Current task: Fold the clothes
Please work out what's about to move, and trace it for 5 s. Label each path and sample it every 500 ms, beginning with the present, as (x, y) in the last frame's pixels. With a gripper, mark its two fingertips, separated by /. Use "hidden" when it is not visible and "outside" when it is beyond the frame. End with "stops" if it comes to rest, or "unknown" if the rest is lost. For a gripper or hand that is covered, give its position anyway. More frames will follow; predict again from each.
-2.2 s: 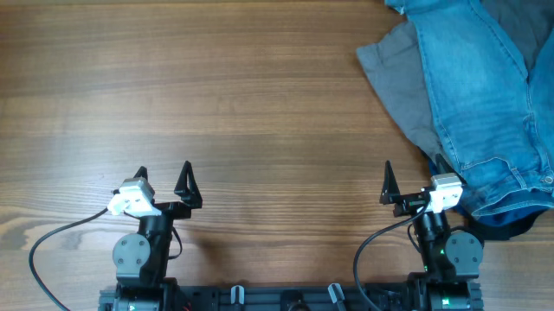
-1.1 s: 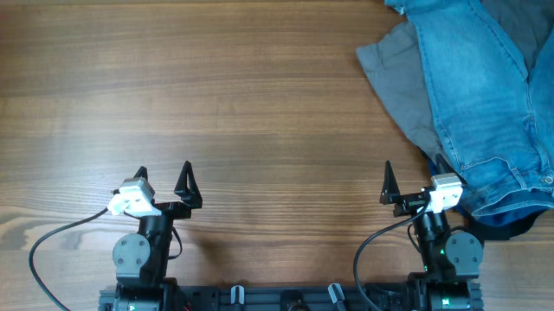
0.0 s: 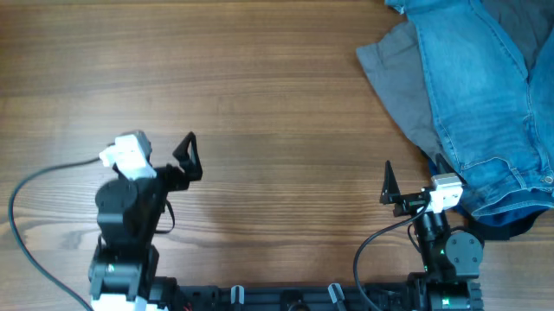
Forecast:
light blue jeans: (492, 105) (492, 105) (490, 102) (485, 93) (473, 89) (438, 100) (402, 112) (374, 121) (376, 121) (327, 114) (246, 104)
robot's left gripper: (148, 142)/(190, 135) (150, 132)/(192, 123) (151, 130)/(193, 120) (154, 130)/(195, 120) (154, 130)/(195, 120) (154, 132)/(195, 122) (201, 162)/(231, 144) (199, 165)/(199, 165) (183, 141)/(208, 121) (214, 160)/(214, 160) (110, 139)/(141, 107)
robot's right gripper: (388, 163)/(436, 155) (401, 137)/(448, 137) (423, 119)/(456, 121) (448, 138)/(456, 139) (470, 44)/(471, 44) (273, 122)/(278, 120) (374, 123)/(417, 135) (379, 125)/(421, 137) stops

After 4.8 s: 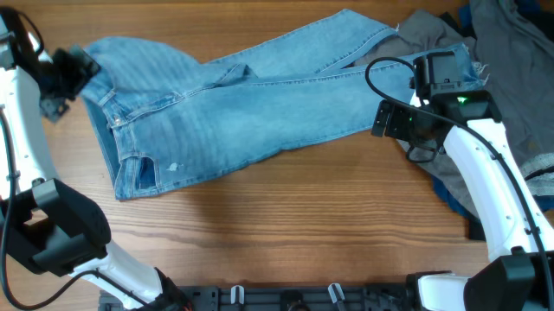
light blue jeans: (248, 104) (244, 104) (236, 108) (220, 118) (204, 128) (215, 125) (214, 123) (202, 130) (205, 134) (208, 138) (208, 138)
robot's left gripper: (71, 99)/(98, 69) (132, 196)/(162, 166) (115, 201)/(116, 201) (76, 211)/(77, 211) (76, 211)/(76, 211) (68, 187)/(68, 187) (58, 190)/(58, 190) (42, 177)/(43, 175) (38, 188)/(42, 174) (59, 217)/(69, 193) (60, 234)/(66, 216)
robot's right gripper: (379, 125)/(421, 137) (379, 125)/(421, 137) (379, 126)/(421, 138) (328, 54)/(359, 58) (331, 56)/(337, 59) (405, 60)/(408, 62) (397, 117)/(426, 132) (373, 159)/(392, 170) (383, 159)/(384, 160) (421, 150)/(421, 151) (421, 151)/(421, 151)

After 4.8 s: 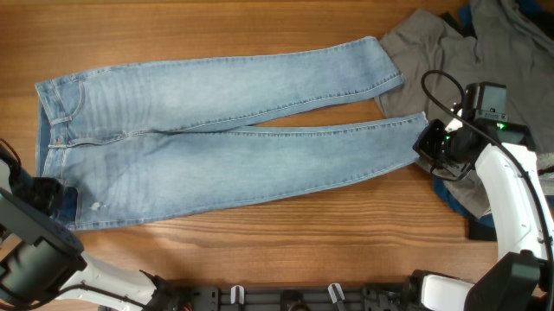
light blue jeans: (208, 138) (208, 138) (208, 138) (216, 137) (238, 135) (218, 133) (199, 129) (194, 124) (208, 117) stops
robot's left gripper: (52, 232)/(61, 210) (62, 225)/(63, 224) (59, 227)/(63, 216) (51, 199)/(51, 199) (19, 197)/(19, 197) (6, 183)/(6, 183) (11, 154)/(11, 154) (6, 123)/(6, 123) (6, 107)/(6, 107) (24, 127)/(25, 124) (55, 159)/(59, 153)
robot's right gripper: (421, 150)/(421, 151) (421, 153)/(421, 153) (422, 153)/(423, 153) (424, 155)/(424, 155) (459, 124)/(460, 124) (438, 133)/(438, 133) (404, 94)/(405, 94) (403, 89)/(404, 90) (411, 78)/(411, 78) (371, 43)/(405, 59) (381, 98)/(418, 113)

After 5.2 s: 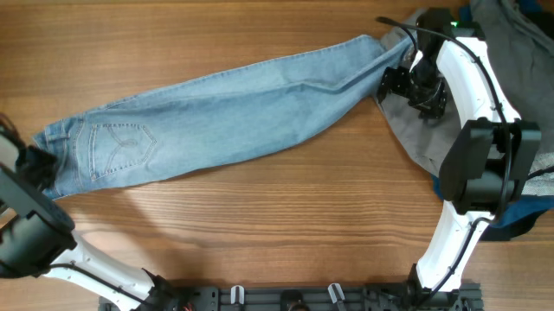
light blue jeans: (210, 116) (210, 116) (210, 117) (196, 130) (180, 140) (177, 142) (190, 136) (207, 129) (216, 124) stops
robot's left gripper: (49, 181)/(49, 181) (55, 187)/(64, 165) (48, 204)/(58, 164) (52, 196)/(52, 195) (33, 185)/(44, 142) (105, 187)/(126, 151) (102, 181)/(123, 146) (99, 175)/(119, 139) stops
robot's right gripper: (381, 101)/(419, 116) (370, 94)/(405, 106) (369, 98)/(405, 111) (369, 102)/(405, 114) (353, 82)/(379, 86) (357, 73)/(381, 66) (380, 14)/(380, 14) (354, 12)/(368, 14) (367, 72)/(388, 78) (375, 71)/(384, 74) (377, 74)/(389, 77)

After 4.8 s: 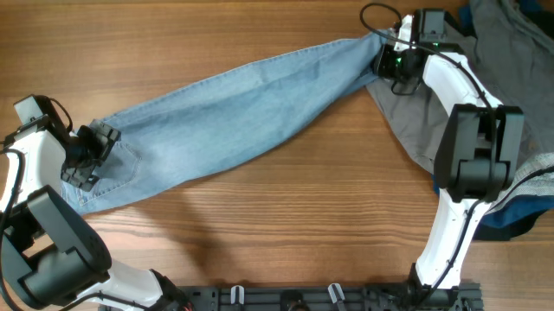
light blue jeans: (216, 124) (216, 124) (227, 146) (234, 160) (234, 160) (244, 153) (253, 147) (252, 147) (235, 144) (229, 143) (228, 144)
robot's left gripper: (99, 175)/(119, 140) (99, 175)/(119, 140) (86, 183)/(106, 146) (81, 178)/(101, 142) (81, 178)/(102, 142) (82, 178)/(102, 142) (66, 154)/(90, 121) (80, 141)/(82, 138) (14, 138)/(14, 138) (28, 127)/(28, 127) (36, 119)/(36, 117)
robot's right gripper: (372, 66)/(384, 70) (365, 76)/(365, 76) (431, 133)/(432, 133) (426, 124)/(453, 128) (428, 132)/(433, 132) (454, 86)/(455, 86) (433, 71)/(433, 72) (432, 75)/(432, 75) (442, 85)/(443, 86) (446, 103)/(446, 103) (441, 121)/(442, 121)

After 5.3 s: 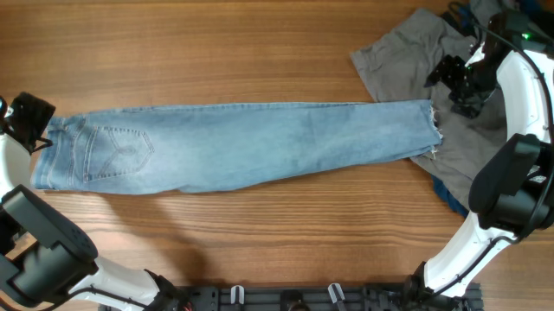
light blue jeans: (227, 144) (227, 144) (227, 144) (227, 144) (245, 140) (236, 142) (212, 145) (201, 146) (201, 146) (201, 147) (196, 149)
robot's left gripper: (30, 127)/(44, 102) (90, 147)/(110, 117) (94, 150)/(115, 120) (93, 151)/(114, 120) (93, 151)/(115, 120) (93, 152)/(115, 120) (93, 152)/(115, 120) (93, 152)/(115, 120) (93, 152)/(115, 120) (73, 150)/(104, 124) (88, 154)/(90, 152)
robot's right gripper: (426, 85)/(451, 107) (405, 130)/(429, 138) (407, 123)/(426, 131) (392, 125)/(407, 135) (415, 138)/(416, 139) (349, 106)/(349, 106) (237, 131)/(237, 131) (207, 136)/(209, 136) (190, 144)/(215, 136) (296, 134)/(326, 133) (286, 142)/(315, 142)

